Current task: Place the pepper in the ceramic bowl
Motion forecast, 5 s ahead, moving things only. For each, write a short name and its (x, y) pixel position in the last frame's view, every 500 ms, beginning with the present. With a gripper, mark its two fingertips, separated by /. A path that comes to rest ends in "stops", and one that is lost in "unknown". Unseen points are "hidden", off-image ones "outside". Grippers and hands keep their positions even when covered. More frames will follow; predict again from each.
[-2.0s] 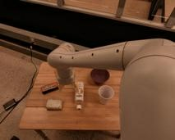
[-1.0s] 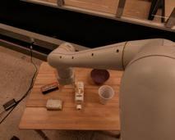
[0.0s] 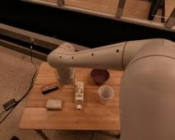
robot's right gripper: (61, 92)/(78, 90) (61, 92)/(78, 90) (58, 87)/(74, 84) (55, 81)/(71, 78) (53, 78)/(67, 74) (50, 75)/(63, 71) (50, 75)/(63, 71) (52, 75)/(64, 71) (52, 76)/(64, 72) (57, 75)/(60, 74) (60, 71)/(61, 71)

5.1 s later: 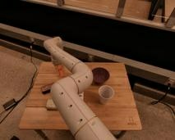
orange pepper: (60, 71) (65, 65) (73, 66) (82, 74) (90, 76) (93, 75) (96, 74) (96, 76) (95, 77) (96, 77) hidden
robot's right gripper: (61, 70)/(62, 70) (66, 66)/(67, 66) (73, 67)/(74, 67) (84, 75)/(85, 75) (92, 76)/(93, 76) (95, 74)/(96, 74) (97, 74)/(98, 74) (97, 75)/(98, 75) (95, 78)/(96, 78) (95, 79)/(98, 80) (93, 76)/(106, 79)

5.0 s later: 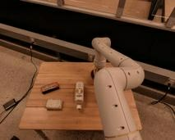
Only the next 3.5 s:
robot's right gripper: (93, 76)/(106, 79) (91, 75)/(107, 78) (91, 74)/(107, 77) (91, 69)/(107, 72) (89, 66)/(106, 68) stops

